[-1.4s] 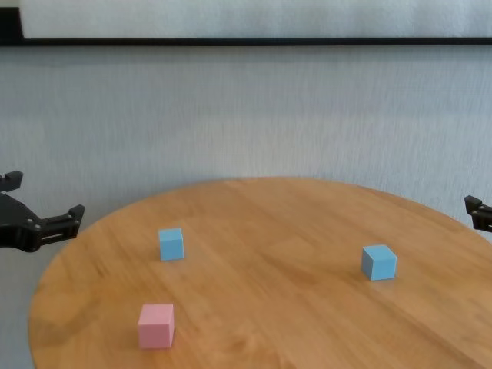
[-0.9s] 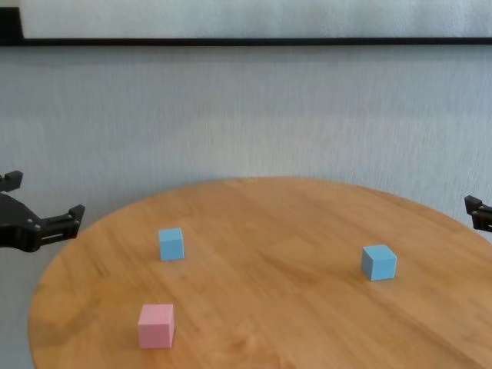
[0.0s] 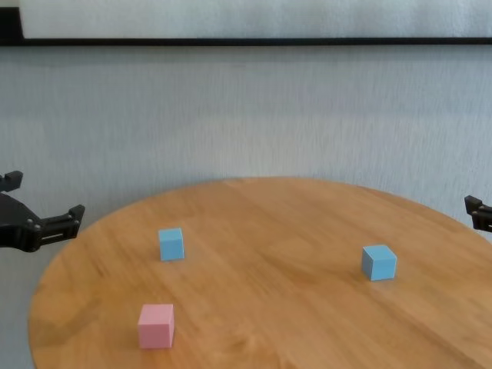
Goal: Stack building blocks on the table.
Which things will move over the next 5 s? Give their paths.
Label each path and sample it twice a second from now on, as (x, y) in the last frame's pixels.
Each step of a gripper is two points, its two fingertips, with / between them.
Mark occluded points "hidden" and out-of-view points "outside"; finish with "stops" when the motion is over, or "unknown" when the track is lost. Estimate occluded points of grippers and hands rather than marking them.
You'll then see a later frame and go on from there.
robot's left gripper: (15, 170)/(73, 201) (15, 170)/(73, 201) (30, 150)/(86, 188) (85, 124)/(136, 175) (107, 152)/(155, 199) (93, 178)/(140, 212) (91, 198)/(138, 227) (100, 232)/(147, 263) (110, 264)/(155, 297) (122, 281)/(166, 314) (124, 286)/(166, 317)

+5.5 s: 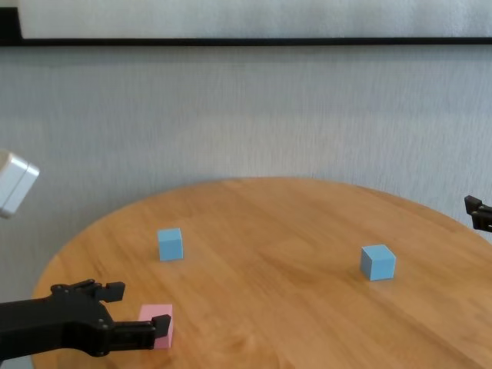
pink cube: (156, 326) (156, 326) (156, 326) (156, 326) (156, 326) (156, 326) (154, 325) (157, 296) (161, 260) (197, 251) (255, 260)
robot's left gripper: (122, 286)/(164, 316) (128, 286)/(169, 316) (139, 292)/(179, 324) (144, 302)/(182, 334) (143, 305)/(182, 337) (144, 306)/(180, 334) (148, 308)/(174, 329) (145, 303)/(167, 319) (151, 258)/(173, 275) (187, 216)/(209, 234) (246, 235)/(268, 256)

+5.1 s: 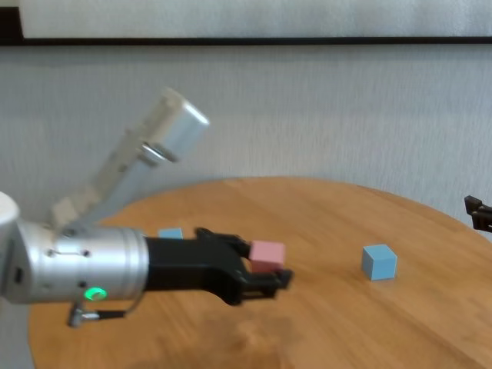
pink cube: (267, 261) (287, 277) (270, 261) (239, 272) (250, 283) (263, 295) (269, 303) (272, 307) stops
robot's left gripper: (257, 242)/(278, 264) (285, 262)/(307, 284) (268, 251)/(290, 270) (235, 255)/(257, 272) (246, 271)/(268, 289) (258, 282)/(279, 301) (263, 289)/(285, 309) (262, 284)/(290, 309) (233, 245)/(271, 275) (141, 205)/(184, 228) (72, 202)/(118, 220)

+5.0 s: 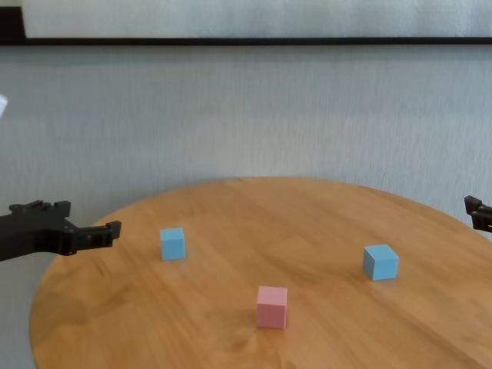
robot's left gripper: (72, 202)/(118, 220) (79, 203)/(125, 222) (84, 203)/(130, 222) stops
robot's right gripper: (459, 207)/outside (418, 224)/(476, 204) (388, 239)/(445, 222) (376, 245)/(432, 230) (357, 246)/(413, 233) (350, 250)/(405, 236) (345, 249)/(400, 236) (342, 247)/(396, 236) (342, 251)/(395, 240) (343, 258)/(396, 246) (347, 262)/(398, 250)

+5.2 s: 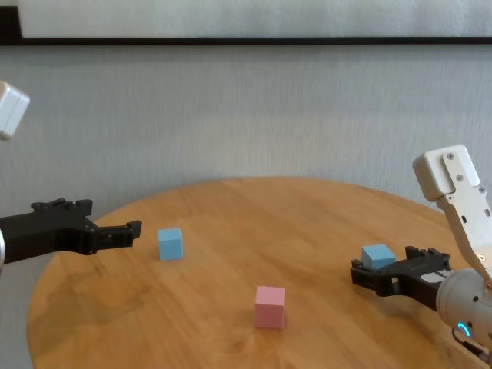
blue cube: (378, 262) (379, 262) (378, 261) (334, 229) (306, 245) (288, 268) (279, 269) (273, 274) (267, 280) stops
robot's right gripper: (350, 262)/(397, 251) (359, 260)/(389, 252) (354, 251)/(374, 246) (319, 235)/(339, 229) (287, 250)/(307, 242) (272, 270)/(291, 261) (262, 274)/(281, 264) (255, 280)/(274, 269) (249, 284)/(269, 273) stops

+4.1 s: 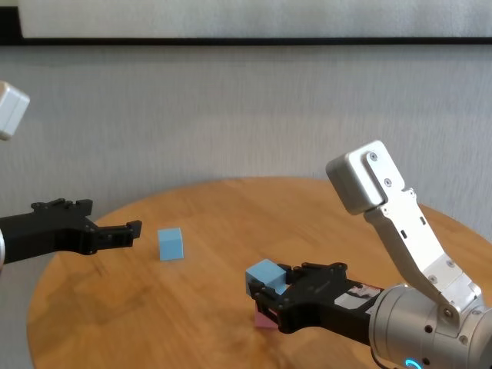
robot's left gripper: (88, 202)/(134, 221) (88, 202)/(134, 221) (88, 202)/(134, 221) (88, 202)/(134, 221) (88, 202)/(134, 221) (88, 202)/(134, 221) (88, 202)/(134, 221) (88, 202)/(134, 221) (90, 197)/(136, 216) (105, 171)/(148, 197) (108, 169)/(148, 199)
robot's right gripper: (249, 284)/(268, 273) (249, 282)/(268, 271) (251, 280)/(270, 269) (252, 280)/(271, 269) (251, 281)/(271, 270) (244, 281)/(276, 264) (251, 251)/(299, 230) (309, 215)/(361, 200) (353, 215)/(404, 201) stops

